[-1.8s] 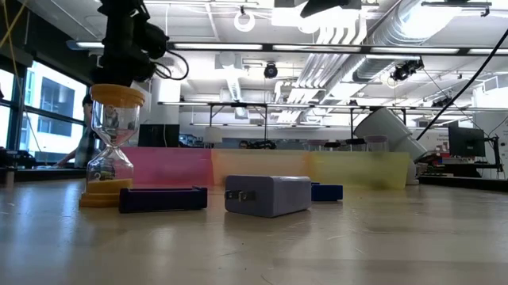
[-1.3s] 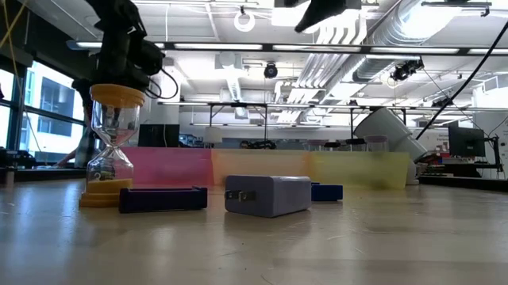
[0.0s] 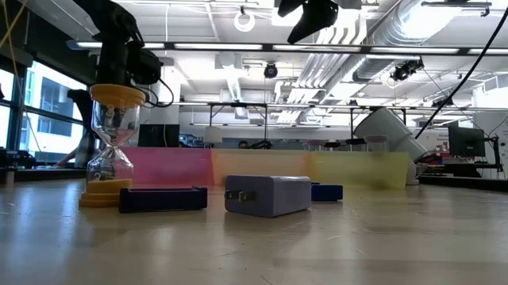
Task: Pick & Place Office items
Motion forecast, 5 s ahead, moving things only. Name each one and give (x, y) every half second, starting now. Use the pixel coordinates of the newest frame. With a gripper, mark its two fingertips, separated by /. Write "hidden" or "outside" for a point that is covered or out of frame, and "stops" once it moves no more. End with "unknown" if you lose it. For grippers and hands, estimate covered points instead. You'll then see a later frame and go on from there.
hourglass with black caps: hidden hidden hidden hidden (92, 147) (112, 105) (132, 63) hidden hidden hidden hidden
robot's left gripper: (91, 132)/(115, 133) (96, 138)/(120, 139) (91, 145)/(116, 147) (93, 150)/(112, 152) (93, 149)/(107, 151) (93, 106)/(108, 105) (155, 24)/(163, 8) outside outside outside outside
robot's right gripper: (281, 18)/(291, 43) (281, 19)/(290, 43) (281, 22)/(290, 44) (281, 23)/(290, 45) (279, 24)/(289, 45) (279, 28)/(289, 44) outside outside outside outside outside

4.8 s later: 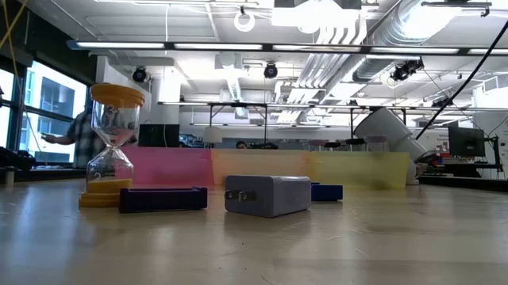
hourglass with black caps: hidden hidden hidden hidden hidden hidden (344, 63) (342, 83) (337, 117) (333, 137) (330, 146)
robot's left gripper: outside outside outside outside outside (241, 9)/outside outside outside stops
robot's right gripper: outside outside outside outside outside outside (337, 36)/(346, 47) (339, 81)/(349, 87) (334, 115)/(343, 117) (329, 135)/(338, 135) (326, 147)/(335, 146)

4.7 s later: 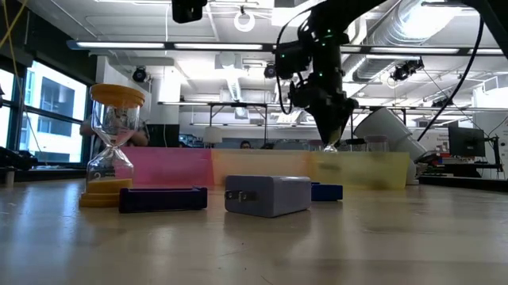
hourglass with black caps: (332, 143) (329, 147) (330, 151) (340, 161) stops
robot's right gripper: (329, 142)/(338, 141) (326, 147)/(335, 146) (327, 147)/(336, 146) (340, 163)/(348, 161) (335, 165)/(345, 163) (327, 143)/(339, 144) (316, 97)/(324, 101) (335, 19)/(337, 55) (328, 55)/(345, 79) (305, 95)/(332, 112) (297, 158)/(330, 165)

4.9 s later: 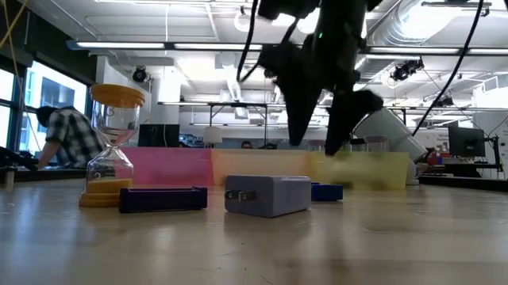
blue plastic holder: (321, 192) (323, 192) (330, 192) (320, 139) (306, 74) (300, 69) (286, 102) (271, 133) (267, 153) hidden hidden
robot's left gripper: outside outside outside outside outside outside (204, 11)/outside (210, 24)/outside (201, 45)/(214, 21) stops
robot's right gripper: (298, 145)/(330, 154) (300, 196)/(334, 195) (310, 202)/(329, 201) (325, 164)/(338, 165) (295, 71)/(304, 78) (289, 62)/(296, 68) (279, 103)/(285, 107) (262, 130)/(268, 131) (262, 152)/(268, 153) (265, 156)/(270, 156) (266, 156)/(268, 156)

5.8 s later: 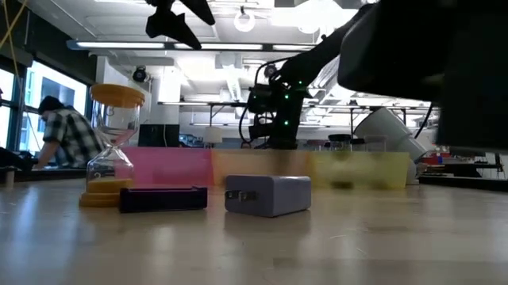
robot's left gripper: (201, 48)/(214, 25) (200, 51)/(213, 30) (201, 52)/(213, 32) (127, 64)/(132, 39) (52, 57)/(76, 44) outside outside outside outside outside outside
robot's right gripper: (276, 179)/(276, 178) (275, 178)/(275, 170) (267, 128)/(269, 119) (274, 60)/(280, 61) (271, 39)/(277, 53) (266, 11)/(271, 35) outside outside outside outside outside

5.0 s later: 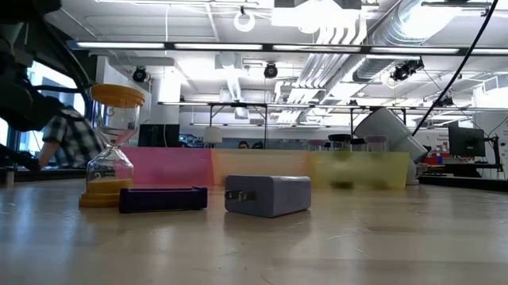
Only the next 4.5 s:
red charger block: hidden (2, 139) (103, 83) (161, 79) (157, 105) (140, 137) (138, 148) hidden hidden hidden
robot's left gripper: outside outside (110, 99)/(126, 87) (172, 86)/(183, 74) (165, 121)/(176, 113) (135, 144)/(147, 139) (127, 163)/(140, 160) (124, 170)/(138, 168) (130, 166)/(144, 163) (134, 164)/(148, 161)
robot's right gripper: outside outside outside/(298, 5) outside/(321, 1) outside/(331, 1) (327, 9)/(331, 14) (328, 8)/(329, 17) (324, 6)/(326, 15) (320, 3)/(322, 12) (320, 2)/(322, 12)

